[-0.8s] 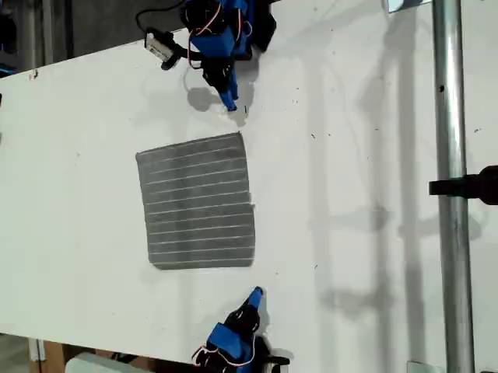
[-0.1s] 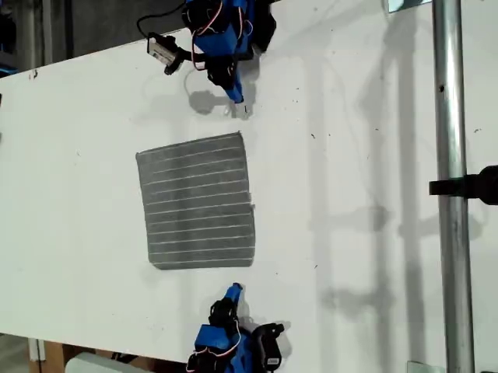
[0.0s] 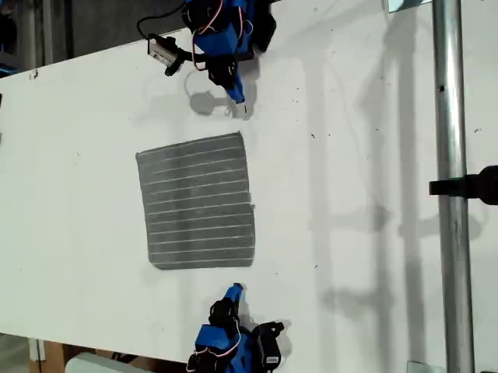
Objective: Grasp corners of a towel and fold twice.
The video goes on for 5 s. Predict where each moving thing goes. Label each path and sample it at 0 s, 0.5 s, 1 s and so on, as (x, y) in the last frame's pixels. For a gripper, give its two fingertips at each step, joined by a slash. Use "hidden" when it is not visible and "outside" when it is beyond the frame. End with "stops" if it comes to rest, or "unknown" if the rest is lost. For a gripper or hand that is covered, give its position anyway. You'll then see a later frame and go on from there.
grey striped towel: (197, 202) (197, 202) (197, 202) (197, 202) (197, 202) (196, 202) (194, 202) (193, 203) (206, 203) (218, 207) (216, 208)
robot's left gripper: (239, 282)/(239, 282) (245, 285)/(245, 285) (257, 277)/(254, 288) (247, 278)/(238, 298) (243, 274)/(236, 295) (240, 266)/(235, 286) (248, 255)/(241, 275) (245, 247)/(243, 251) (253, 251)/(253, 252) (264, 269)/(263, 270) (195, 264)/(195, 265)
robot's right gripper: (239, 99)/(239, 99) (230, 110)/(230, 110) (212, 124)/(204, 116) (215, 134)/(201, 123) (228, 144)/(219, 137) (225, 145)/(225, 145) (227, 146)/(226, 146) (228, 146)/(227, 146) (234, 141)/(233, 141) (244, 138)/(243, 137) (172, 160)/(172, 159)

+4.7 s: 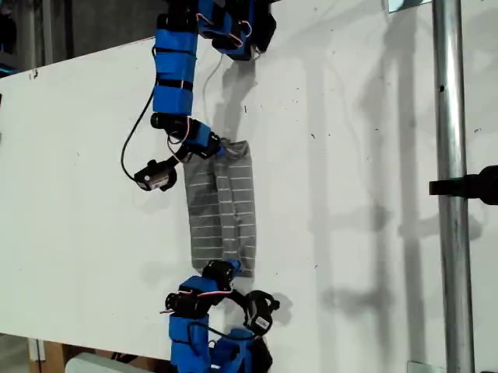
grey striped towel: (221, 208) (214, 208) (207, 208) (206, 209) (208, 208) (209, 207) (209, 207) (209, 212) (217, 179) (225, 163) (222, 186)
robot's left gripper: (239, 265)/(239, 266) (186, 265)/(185, 265) (213, 263)/(213, 264) (224, 270)/(222, 281) (207, 292)/(209, 308) (240, 295)/(240, 295) (245, 295)/(245, 295) stops
robot's right gripper: (219, 147)/(219, 147) (159, 158)/(159, 158) (199, 151)/(199, 151) (208, 149)/(206, 146) (195, 115)/(190, 97) (208, 109)/(213, 90) (204, 135)/(210, 117) (201, 166)/(203, 158) (207, 129)/(207, 129) (209, 134)/(210, 133) (204, 179)/(204, 177)

